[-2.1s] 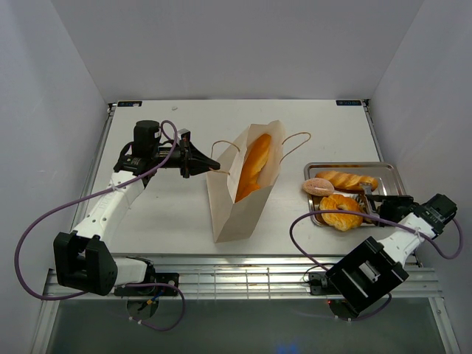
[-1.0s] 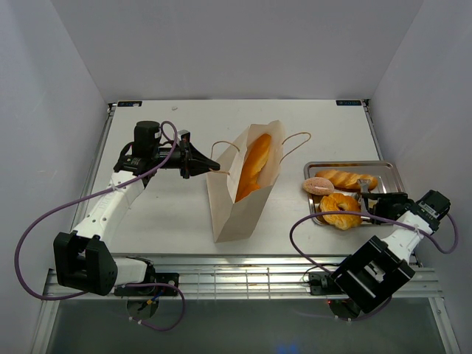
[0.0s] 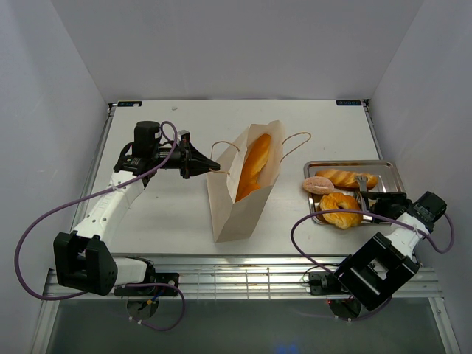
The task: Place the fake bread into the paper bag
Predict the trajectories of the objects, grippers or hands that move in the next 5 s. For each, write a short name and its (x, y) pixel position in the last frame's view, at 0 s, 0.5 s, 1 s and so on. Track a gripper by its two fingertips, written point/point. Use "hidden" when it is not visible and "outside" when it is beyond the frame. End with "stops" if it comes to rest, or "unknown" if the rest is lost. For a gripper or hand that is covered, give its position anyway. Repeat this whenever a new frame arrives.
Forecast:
scored baguette: (347, 178) (346, 175) (350, 168) (362, 136) (339, 95) (298, 95) (262, 157) (251, 169) (245, 174) (241, 179) (236, 187)
metal tongs: (364, 198) (365, 195) (371, 186) (385, 157) (381, 123) (359, 122) (325, 170) (306, 178) (297, 179) (295, 176) (312, 156)
robot's right gripper: (362, 192)/(360, 203) (363, 189)/(362, 198) (366, 184)/(365, 191) (382, 157)/(381, 163) (388, 87)/(387, 93) (345, 128)/(344, 133) (317, 169)/(318, 173) (297, 182)/(300, 186) (288, 177)/(291, 180) (286, 176)/(291, 182) (287, 169)/(287, 169)

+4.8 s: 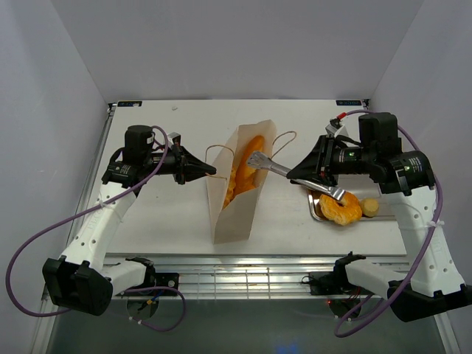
small yellow bun: (369, 206) (369, 206) (369, 206) (368, 208) (369, 207) (369, 205) (368, 201) (368, 202) (368, 202) (366, 196) (365, 194)
metal tongs: (296, 176) (337, 126) (369, 166) (373, 198) (389, 214) (393, 209) (390, 203) (389, 208) (386, 218) (385, 209) (393, 196)
robot's right gripper: (287, 175)/(289, 179) (314, 123)/(314, 124) (370, 154)/(370, 156) (367, 195)/(367, 197) (380, 217)/(381, 218) (378, 213)/(378, 215) (385, 200)/(385, 203) (384, 202)/(385, 208) (379, 218)/(380, 221) (377, 201)/(378, 204) (386, 197)/(387, 199)

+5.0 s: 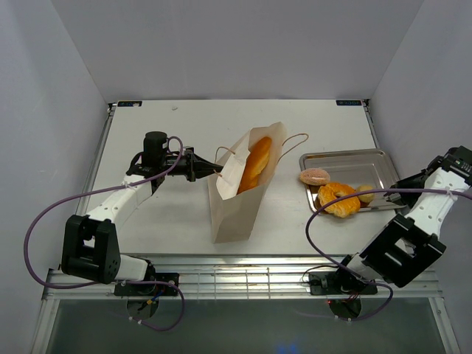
small yellow bun: (365, 194) (361, 190) (351, 180) (352, 182) (354, 182) (357, 182) (355, 181) stops
metal tongs: (394, 195) (382, 191) (369, 172) (357, 152) (366, 185) (371, 189) (369, 189) (366, 189) stops
robot's right gripper: (386, 197)/(387, 199) (374, 196)/(375, 199) (361, 172)/(362, 174) (357, 146)/(358, 148) (361, 187)/(363, 189) (365, 191)/(367, 193) (364, 189)/(369, 193) (358, 190)/(364, 196) (360, 188)/(367, 197) stops

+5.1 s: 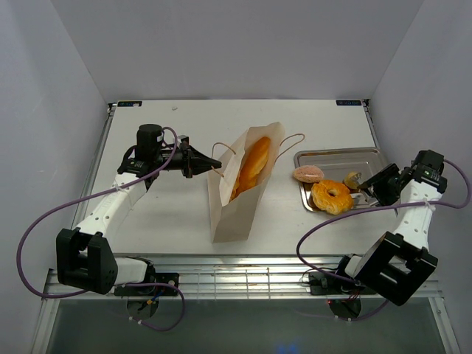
small yellow bun: (353, 181) (352, 181) (356, 170) (334, 127) (279, 94) (254, 140) hidden hidden hidden hidden hidden
metal tongs: (365, 189) (364, 189) (366, 181) (354, 146) (323, 124) (308, 170) (307, 176) (309, 181) (327, 180) (345, 179) (358, 186)
robot's right gripper: (359, 187)/(367, 199) (358, 186)/(365, 198) (358, 188)/(360, 192) (361, 138)/(363, 140) (309, 123)/(309, 125) (304, 178)/(304, 181) (301, 180)/(302, 187) (301, 180)/(302, 187) (306, 123)/(305, 129) (366, 123)/(365, 130) (350, 182)/(352, 190)

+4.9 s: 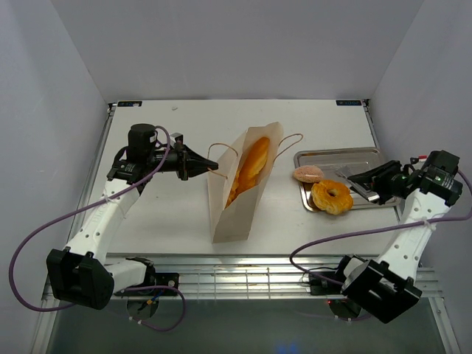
golden ring-shaped bread: (332, 196) (332, 196) (332, 196) (332, 196) (333, 196) (333, 194) (334, 193) (335, 190) (338, 185) (343, 179) (350, 172)
pink oval roll: (308, 174) (308, 174) (308, 174) (308, 174) (308, 174) (309, 173) (309, 172) (309, 170) (309, 169) (309, 166) (311, 164)
metal tray: (347, 178) (347, 178) (347, 178) (347, 178) (347, 178) (347, 177) (347, 176) (347, 174) (346, 173) (346, 170) (348, 168)
metal tongs: (357, 184) (363, 194) (368, 204) (364, 205) (362, 207) (357, 210) (355, 211) (358, 205) (363, 195) (372, 182) (381, 171)
robot's right gripper: (349, 178)/(351, 186) (352, 205)/(356, 214) (362, 200)/(369, 212) (353, 203)/(359, 215) (356, 202)/(363, 214) (352, 205)/(358, 216) (348, 210)/(352, 217) (353, 198)/(356, 204) (361, 186)/(363, 191) (368, 182)/(370, 186) (382, 172)/(383, 175)

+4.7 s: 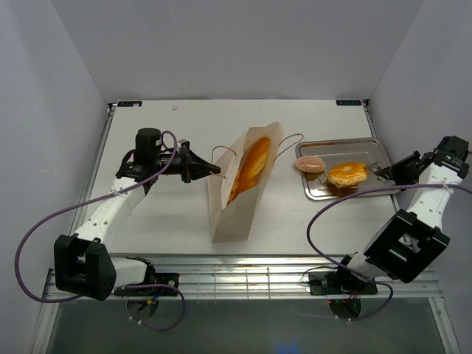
golden ring-shaped bread: (347, 174) (352, 171) (369, 178) stops
metal tongs: (378, 173) (383, 170) (387, 163) (373, 166) (348, 194) stops
robot's right gripper: (377, 173)/(378, 177) (381, 171)/(383, 174) (383, 159)/(384, 162) (371, 157)/(371, 159) (343, 193)/(343, 196) (344, 192)/(344, 199) (352, 185)/(349, 197) (351, 191)/(346, 203) stops

